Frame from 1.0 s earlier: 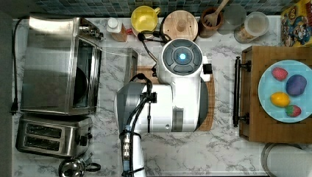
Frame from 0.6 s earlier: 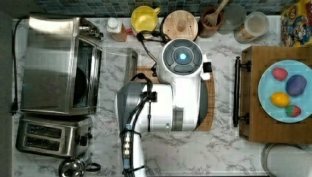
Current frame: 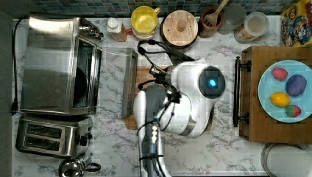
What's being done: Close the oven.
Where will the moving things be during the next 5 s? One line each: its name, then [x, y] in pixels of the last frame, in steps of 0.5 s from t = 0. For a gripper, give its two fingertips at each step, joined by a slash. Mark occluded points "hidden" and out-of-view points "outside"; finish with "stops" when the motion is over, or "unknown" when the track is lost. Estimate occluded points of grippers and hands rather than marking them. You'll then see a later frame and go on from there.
glass oven door with metal handle: [116, 82] [116, 82] [116, 82] [116, 82] [116, 82] [116, 82] [116, 82] [116, 82] [115, 81] [109, 80] [103, 79]
gripper: [165, 77]/[160, 75] [166, 88]/[162, 86] [158, 83]/[155, 82] [149, 85]/[145, 84] [144, 92]/[141, 91] [142, 90]/[138, 89] [138, 88]/[135, 87] [137, 88]/[134, 87] [134, 87]/[131, 87] [122, 85]/[118, 85] [105, 83]/[101, 83]

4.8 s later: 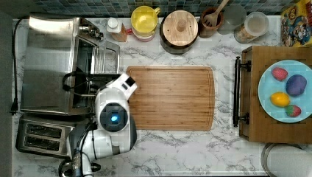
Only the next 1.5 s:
glass oven door with metal handle: [105, 79] [99, 78] [91, 77] [85, 76]
gripper: [111, 83]/[107, 83] [102, 86]/[98, 85] [88, 87]/[83, 87] [89, 84]/[84, 83]

